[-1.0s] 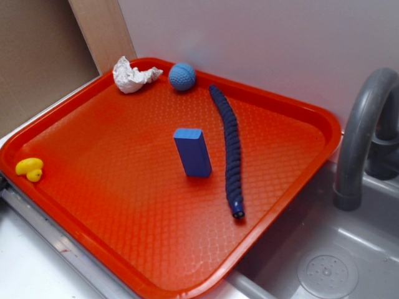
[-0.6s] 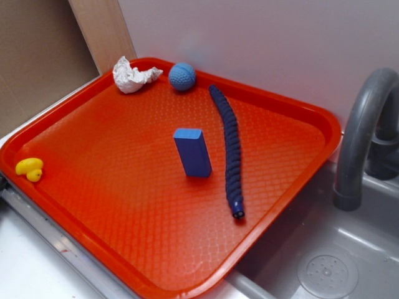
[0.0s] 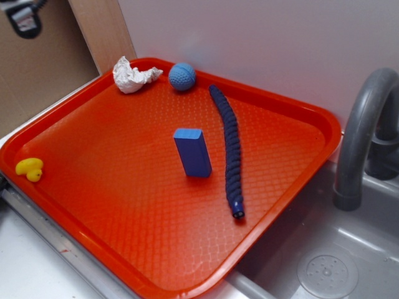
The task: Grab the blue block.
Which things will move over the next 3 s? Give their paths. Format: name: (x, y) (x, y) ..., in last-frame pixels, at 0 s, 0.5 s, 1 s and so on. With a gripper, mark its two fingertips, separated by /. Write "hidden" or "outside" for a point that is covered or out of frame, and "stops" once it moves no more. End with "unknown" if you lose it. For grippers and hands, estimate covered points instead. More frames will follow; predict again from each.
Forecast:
blue block: (193, 153) (193, 153) (193, 153) (193, 153) (193, 153) (190, 152) (179, 148)
robot's right gripper: outside/(27, 13) (87, 17)/(74, 51) (129, 66)/(122, 104) (167, 99)/(159, 138) (176, 103)/(170, 140) (198, 131)/(187, 165) (192, 139)/(186, 159)

